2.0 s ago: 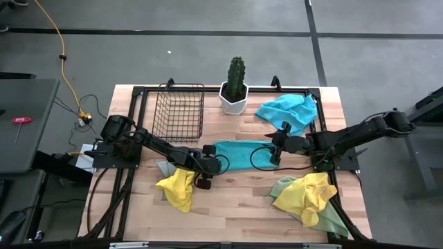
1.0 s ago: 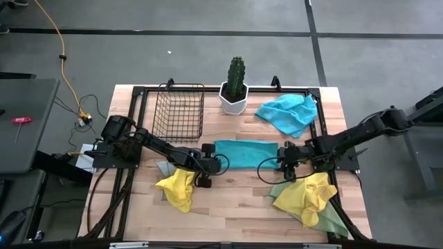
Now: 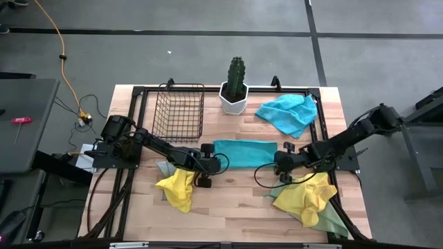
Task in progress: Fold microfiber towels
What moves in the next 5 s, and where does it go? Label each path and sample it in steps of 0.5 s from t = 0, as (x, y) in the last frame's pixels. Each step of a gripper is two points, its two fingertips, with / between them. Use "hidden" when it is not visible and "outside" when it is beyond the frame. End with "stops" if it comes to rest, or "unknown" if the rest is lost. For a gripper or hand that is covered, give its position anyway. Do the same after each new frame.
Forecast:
teal microfiber towel: (245, 154) (249, 158) (251, 154) (253, 150) (254, 145) (254, 146) (254, 154) (257, 160) (257, 159) (257, 157) (257, 155)
robot's left gripper: (216, 166)/(216, 166) (218, 170)/(218, 170) (221, 160)/(221, 160) (221, 149)/(221, 149) (223, 142)/(223, 142) (224, 142)/(224, 142) (220, 167)/(220, 167) (225, 154)/(225, 154) (224, 150)/(224, 150) (226, 146)/(226, 146) (225, 141)/(226, 145)
robot's right gripper: (277, 167)/(277, 165) (281, 172)/(281, 172) (280, 167)/(280, 167) (283, 156)/(283, 156) (283, 150)/(283, 150) (283, 151)/(283, 151) (286, 173)/(286, 173) (287, 167)/(287, 167) (290, 160)/(290, 160) (290, 158)/(290, 158) (288, 155)/(290, 153)

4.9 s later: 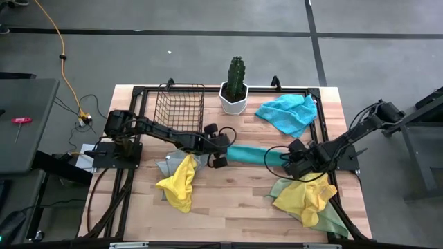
teal microfiber towel: (257, 156) (257, 155) (257, 156) (257, 156) (257, 156) (251, 154) (250, 154) (250, 154) (252, 153) (260, 151) (265, 147)
robot's left gripper: (225, 143)/(226, 145) (228, 138)/(229, 143) (243, 144)/(242, 151) (237, 145)/(235, 151) (232, 143)/(231, 150) (232, 141)/(231, 148) (231, 141)/(231, 147) (230, 142)/(230, 148) (230, 141)/(230, 148) (230, 141)/(230, 148) (243, 146)/(243, 149)
robot's right gripper: (289, 156)/(290, 156) (287, 151)/(294, 146) (287, 156)/(293, 151) (295, 165)/(300, 159) (296, 160)/(296, 159) (285, 154)/(285, 154) (289, 152)/(290, 151) (279, 156)/(286, 153) (275, 155)/(281, 153) (290, 147)/(290, 147) (291, 139)/(291, 139)

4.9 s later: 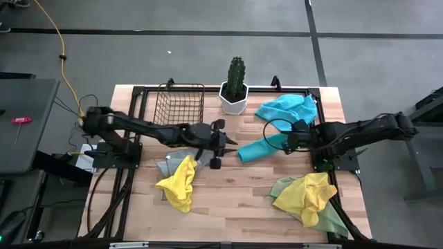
teal microfiber towel: (265, 147) (265, 147) (264, 147) (261, 147) (255, 149) (250, 151) (248, 151) (251, 151) stops
robot's left gripper: (239, 145)/(239, 149) (252, 157)/(252, 157) (247, 161)/(247, 161) (246, 164)/(246, 164) (247, 165)/(247, 165) (247, 165)/(247, 165) (247, 165)/(247, 165) (243, 162)/(243, 162) (241, 156)/(241, 156) (254, 156)/(254, 156) (247, 148)/(247, 148)
robot's right gripper: (291, 139)/(291, 139) (290, 139)/(290, 139) (284, 142)/(284, 142) (275, 142)/(275, 142) (261, 147)/(261, 147) (253, 153)/(253, 153) (247, 157)/(250, 154) (249, 153)/(253, 146) (258, 148)/(262, 140) (258, 143)/(263, 135) (258, 139)/(264, 131)

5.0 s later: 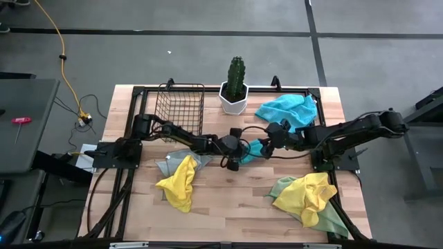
teal microfiber towel: (252, 151) (251, 151) (251, 151) (250, 151) (250, 151) (249, 150) (248, 148) (247, 148) (247, 148) (247, 148) (243, 149)
robot's left gripper: (247, 148)/(247, 148) (248, 148)/(248, 148) (250, 157)/(250, 157) (247, 151)/(247, 151) (238, 134)/(238, 134) (241, 149)/(241, 149) (216, 136)/(216, 136) (206, 135)/(206, 135) (206, 135)/(206, 135) (206, 135)/(206, 135) (194, 121)/(194, 121)
robot's right gripper: (258, 139)/(264, 131) (258, 137)/(264, 129) (258, 134)/(265, 128) (259, 135)/(265, 128) (259, 135)/(265, 128) (257, 156)/(259, 146) (252, 163)/(251, 153) (249, 158)/(248, 149) (250, 160)/(249, 150) (251, 156)/(251, 152) (251, 153)/(251, 153)

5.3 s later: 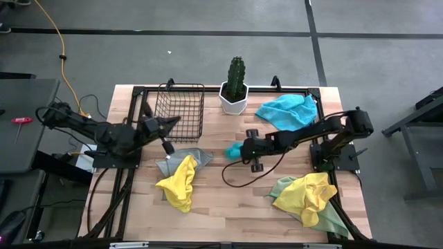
teal microfiber towel: (237, 150) (216, 131) (194, 112) (172, 93) (177, 92) (182, 94) (185, 107) stops
robot's left gripper: (180, 115)/(180, 115) (170, 111)/(170, 111) (173, 122)/(173, 122) (173, 122)/(173, 122) (173, 122)/(173, 122) (173, 122)/(173, 122) (173, 122)/(173, 122) (174, 124)/(174, 124) (172, 126)/(172, 126) (188, 143)/(188, 143) (198, 148)/(198, 152)
robot's right gripper: (243, 152)/(243, 152) (217, 125)/(217, 125) (194, 96)/(194, 96) (181, 97)/(181, 97) (185, 94)/(185, 94) (188, 93)/(190, 91) (192, 98)/(194, 92) (210, 108)/(210, 102) (234, 123)/(234, 120) (248, 126)/(249, 124) (249, 126)/(249, 124)

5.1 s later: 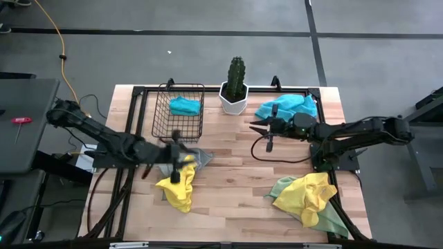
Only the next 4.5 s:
robot's left gripper: (201, 158)/(200, 164) (192, 186)/(189, 195) (186, 190)/(183, 198) (186, 189)/(183, 197) (182, 196)/(180, 202) (183, 192)/(182, 202) stops

